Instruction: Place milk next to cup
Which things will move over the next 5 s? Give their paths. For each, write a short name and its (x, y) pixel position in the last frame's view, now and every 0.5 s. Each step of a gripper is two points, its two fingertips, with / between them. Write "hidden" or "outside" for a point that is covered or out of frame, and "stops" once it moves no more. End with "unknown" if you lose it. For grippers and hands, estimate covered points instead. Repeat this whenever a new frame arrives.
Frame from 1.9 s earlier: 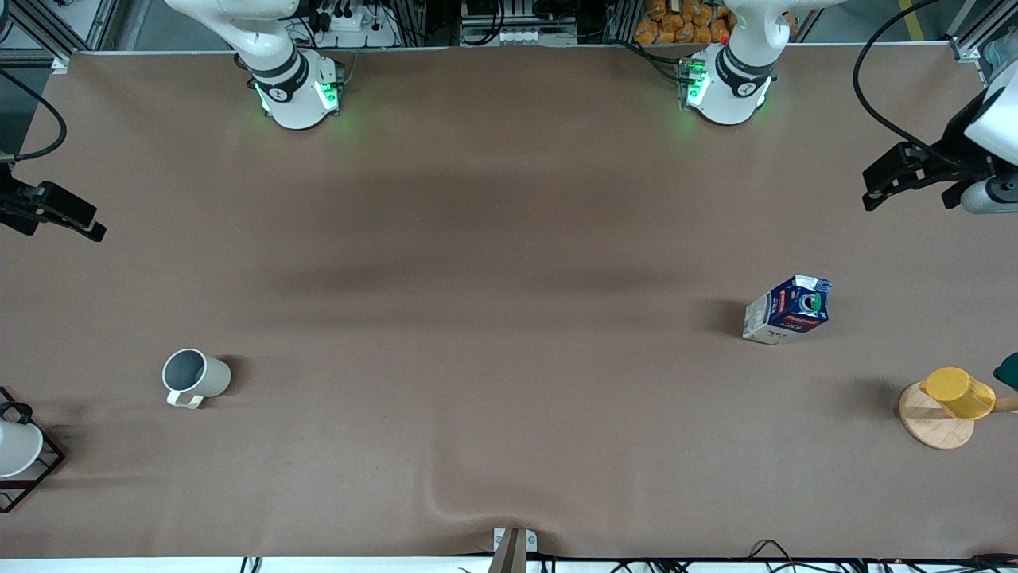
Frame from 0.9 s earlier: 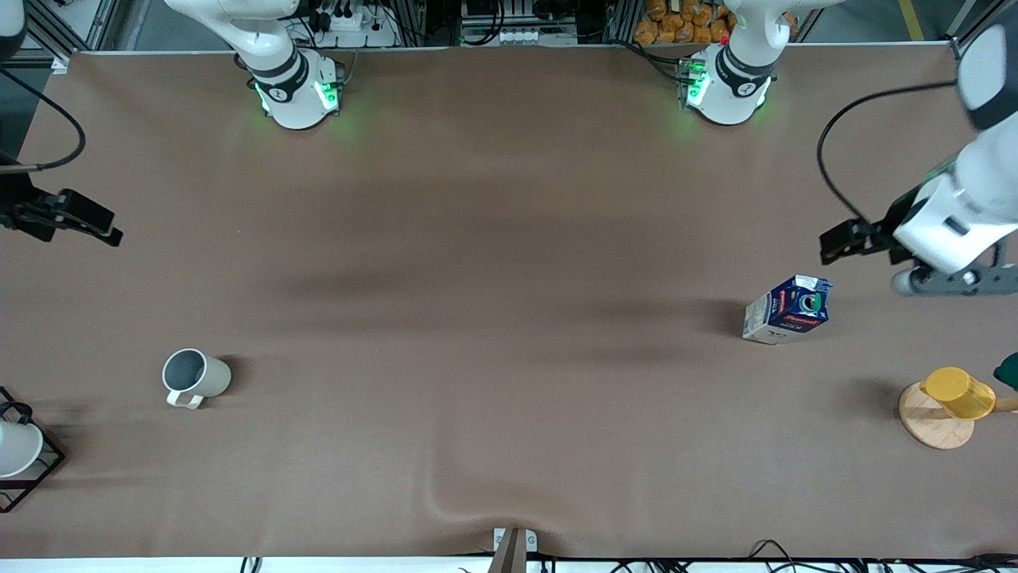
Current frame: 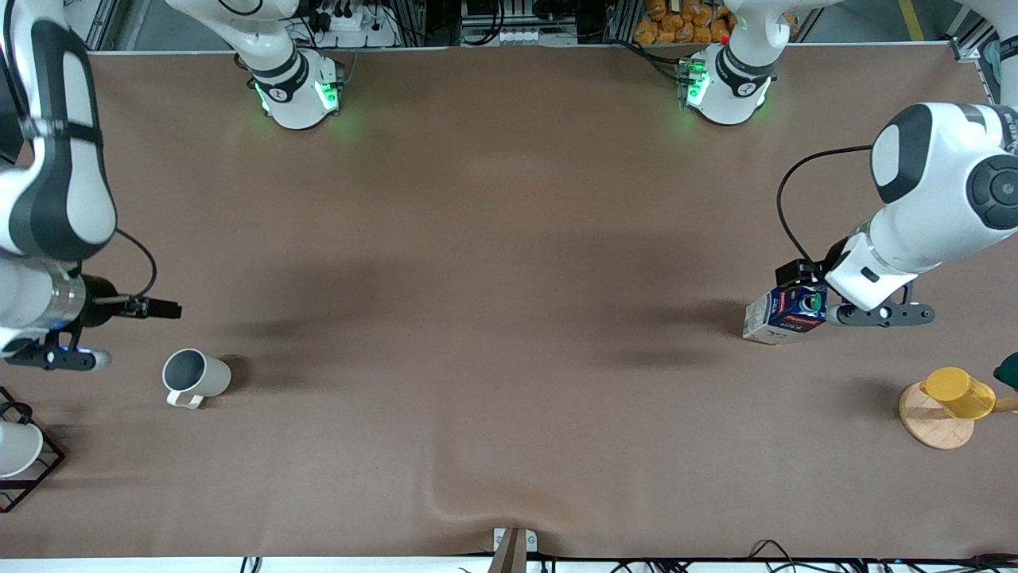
grey mug: (196, 377) (196, 377) (196, 377) (196, 377) (196, 377) (248, 366) (343, 345) (438, 324) (480, 322) (503, 325) (506, 328)
blue and white milk carton: (787, 310) (787, 310) (787, 310) (787, 310) (787, 310) (786, 311) (785, 312) (783, 313) (757, 310) (711, 300) (650, 283)
robot's left gripper: (783, 288)/(836, 287) (783, 296)/(834, 296) (789, 301)/(838, 305) (784, 302)/(832, 306) (791, 302)/(843, 308) (790, 301)/(840, 307) (793, 302)/(830, 307) (794, 304)/(820, 308) (776, 304)/(801, 308) (726, 288)/(752, 289) (662, 267)/(687, 267)
robot's right gripper: (126, 308)/(176, 313) (117, 358)/(164, 356) (129, 374)/(175, 371) (150, 376)/(190, 373) (172, 375)/(179, 374) (197, 376)/(199, 376) (286, 370)/(288, 370) (416, 329)/(418, 328) (471, 319)/(473, 318) (483, 329)/(488, 328) (466, 329)/(503, 321)

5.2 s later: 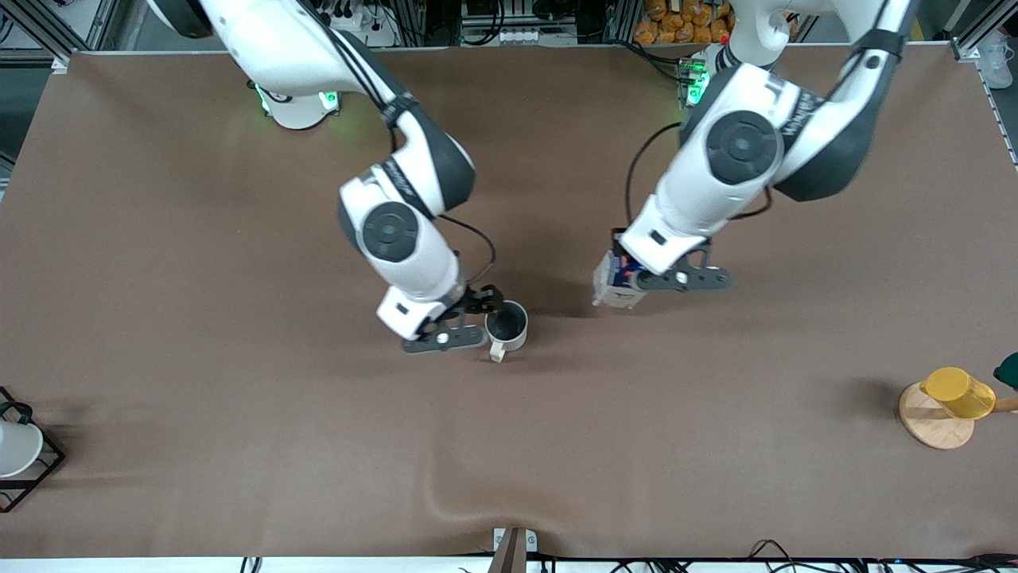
blue and white milk carton: (620, 275) (565, 262) (528, 264) (515, 270) stops
robot's left gripper: (627, 257)/(653, 256) (556, 243)/(581, 242) (526, 249)/(550, 249) (510, 260)/(535, 261) (517, 269)/(542, 269) (513, 266)/(539, 266) (500, 263)/(547, 262) (495, 263)/(544, 261) (559, 266)/(616, 256) (706, 236)/(771, 223) (816, 225)/(885, 214)
robot's right gripper: (440, 321)/(487, 314) (327, 325)/(376, 323) (171, 322)/(222, 318) (98, 280)/(159, 275) (64, 232)/(128, 229) (62, 222)/(125, 219) (61, 225)/(124, 223) stops

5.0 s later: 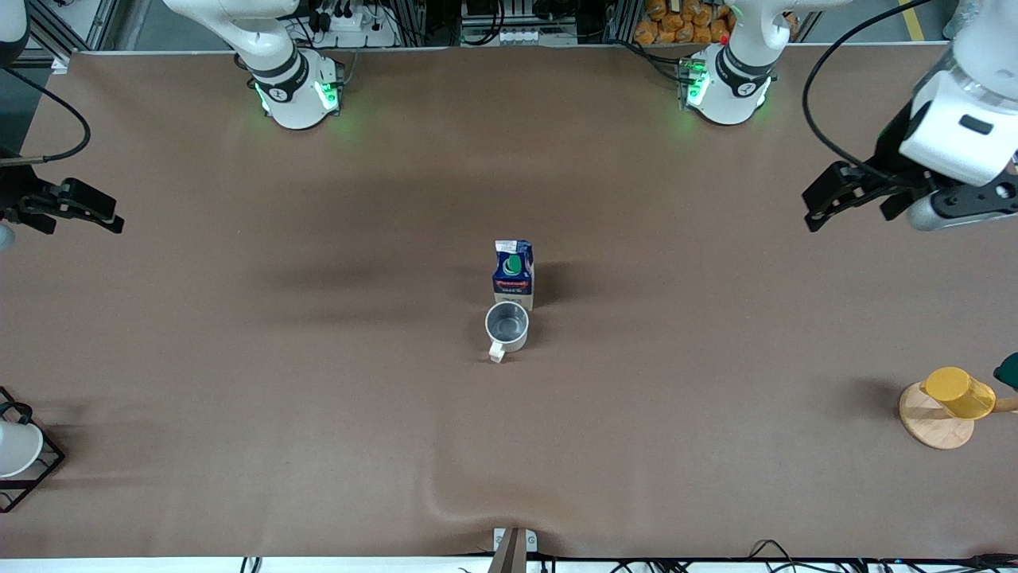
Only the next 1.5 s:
robot's left gripper: (811, 227)/(880, 215) (854, 213)/(926, 204) (864, 190)/(934, 179) (851, 178)/(918, 171)

